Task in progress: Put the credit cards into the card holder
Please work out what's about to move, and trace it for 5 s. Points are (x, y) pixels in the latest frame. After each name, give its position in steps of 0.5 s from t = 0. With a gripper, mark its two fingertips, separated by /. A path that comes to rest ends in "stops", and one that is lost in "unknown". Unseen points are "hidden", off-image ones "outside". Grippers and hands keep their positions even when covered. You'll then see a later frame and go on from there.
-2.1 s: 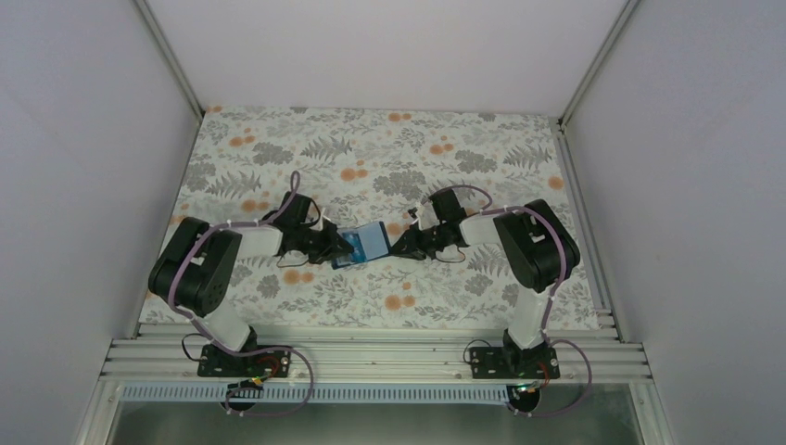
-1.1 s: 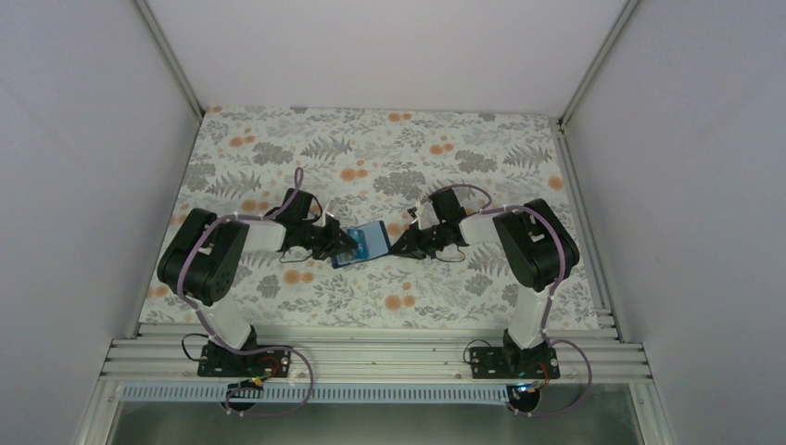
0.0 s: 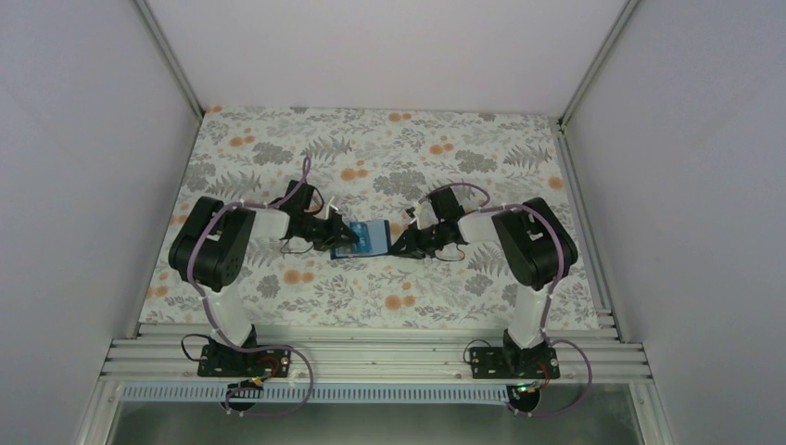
blue credit card: (357, 237) (362, 236) (366, 236) (370, 237) (374, 239) stops
robot's left gripper: (358, 240)/(358, 240) (364, 239)/(364, 239) (368, 237)/(368, 237) (370, 238)/(370, 238) (372, 241)/(372, 241) (376, 242)/(376, 242) (377, 242)/(381, 240) (368, 239)/(381, 234) (342, 224)/(364, 220) (320, 230)/(334, 229) (321, 236)/(332, 236)
robot's right gripper: (390, 252)/(392, 253) (389, 252)/(391, 253) (388, 252)/(391, 254) (390, 253)/(392, 254) (392, 243)/(396, 244) stops

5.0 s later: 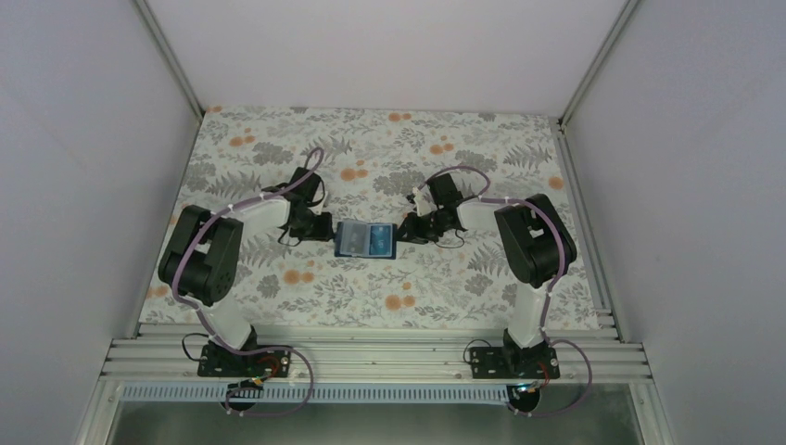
robot's left gripper: (321, 236)/(333, 236) (324, 236)/(341, 238) (327, 233)/(345, 236) (329, 228)/(347, 232) (332, 225)/(349, 228) (340, 220)/(347, 222) (340, 219)/(341, 219) (339, 221)/(340, 220) (341, 216)/(341, 215) (341, 218)/(341, 218) (341, 226)/(341, 225)

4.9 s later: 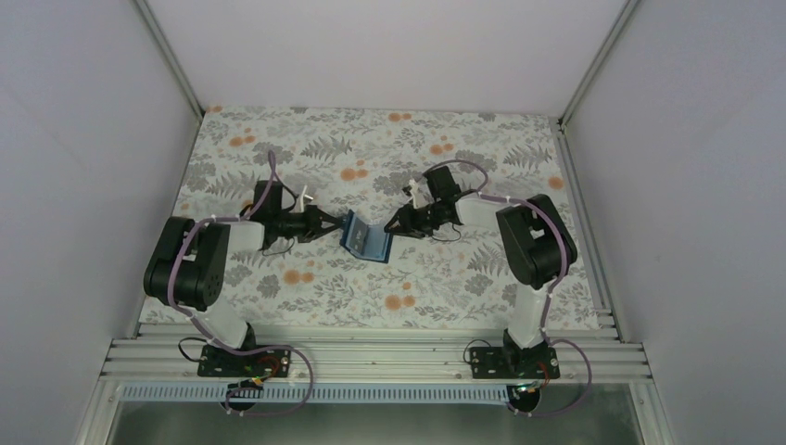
navy card holder: (366, 237) (367, 245) (362, 248) (357, 252) (359, 257) (362, 262) (360, 262) (369, 261) (378, 263) (388, 265) (394, 269)
robot's left gripper: (341, 224)/(341, 224) (340, 232)/(340, 232) (338, 239)/(339, 239) (341, 242)/(341, 242) (348, 246)/(349, 245) (346, 252)/(347, 252) (320, 239)/(324, 237) (335, 240)/(343, 240) (358, 253)/(365, 255) (376, 280)/(382, 281) (381, 262)/(400, 267)
robot's right gripper: (385, 230)/(393, 232) (384, 233)/(397, 239) (378, 234)/(390, 240) (361, 230)/(371, 235) (346, 235)/(357, 239) (348, 246)/(358, 249) (348, 246)/(358, 249) (356, 245)/(367, 247) (369, 251)/(381, 252) (388, 265)/(402, 267) (388, 257)/(403, 259)

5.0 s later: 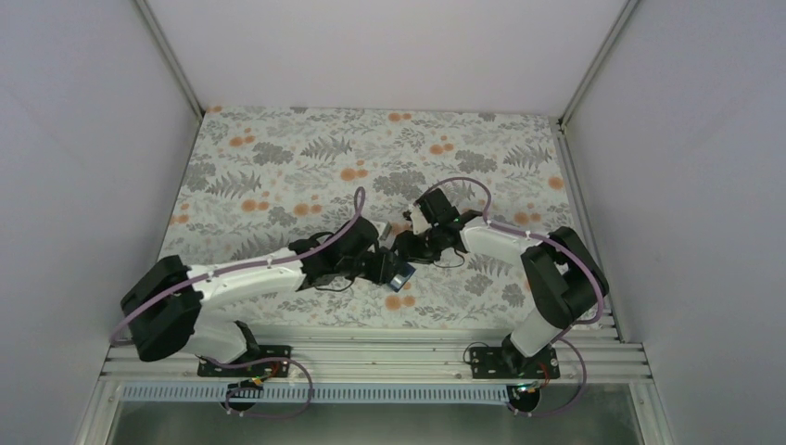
navy card holder: (394, 269) (394, 269) (394, 269) (393, 267) (390, 263) (389, 260) (388, 258) (381, 259) (376, 260) stops
robot's left gripper: (383, 262)/(401, 267) (363, 285)/(381, 291) (362, 281)/(377, 286) (365, 278)/(386, 284) (366, 272)/(387, 278) (362, 269)/(376, 272) (369, 260)/(370, 261) (354, 260)/(355, 260) (359, 259)/(359, 259) (356, 266)/(360, 267) (357, 269)/(362, 270)
robot's right gripper: (388, 257)/(403, 259) (388, 258)/(403, 259) (391, 261)/(407, 261) (392, 267)/(406, 267) (391, 267)/(405, 266) (387, 266)/(400, 265) (385, 266)/(397, 265) (379, 263)/(391, 262) (379, 263)/(392, 261) (373, 264)/(387, 262) (371, 265)/(383, 262)

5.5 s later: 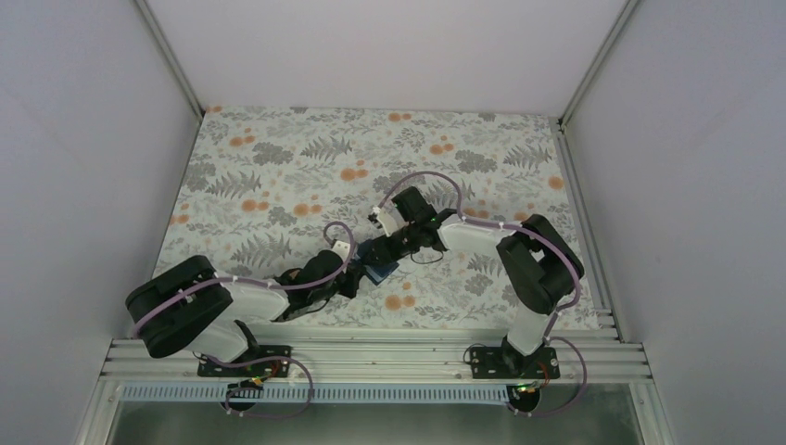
robot's left gripper: (361, 268)/(365, 269) (361, 268)/(365, 269) (361, 269)/(364, 270) (354, 257)/(367, 260) (353, 239)/(357, 239) (365, 251)/(367, 251) stops
robot's right gripper: (362, 262)/(369, 258) (360, 264)/(365, 261) (362, 264)/(362, 263) (362, 266)/(363, 266) (364, 269)/(364, 269) (364, 270)/(364, 269) (369, 264)/(370, 264) (377, 262)/(378, 262) (379, 255)/(380, 255) stops

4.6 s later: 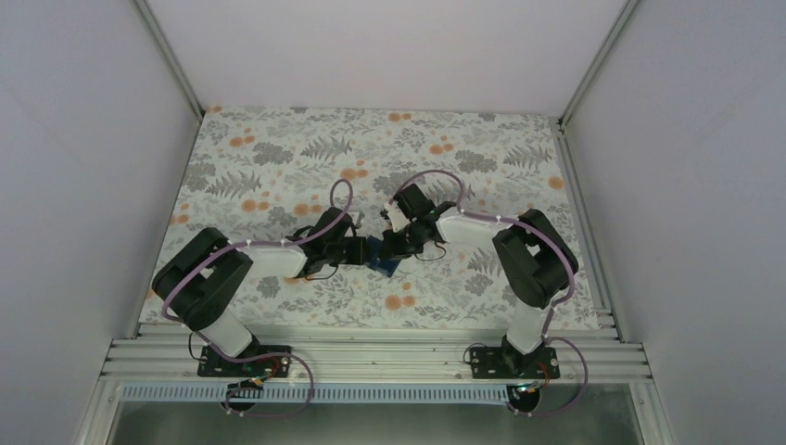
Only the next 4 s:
robot's left gripper: (369, 250)/(370, 250) (368, 249)/(369, 249) (363, 249)/(365, 250) (335, 232)/(358, 234) (288, 199)/(329, 197) (259, 177)/(304, 174) (247, 189)/(287, 191) (235, 194)/(274, 193) (236, 192)/(274, 194)
robot's right gripper: (381, 255)/(382, 255) (379, 254)/(380, 253) (377, 252)/(381, 251) (363, 224)/(394, 220) (405, 167)/(444, 162) (466, 160)/(511, 165) (471, 186)/(513, 185) (485, 195)/(523, 197) (487, 189)/(524, 189)

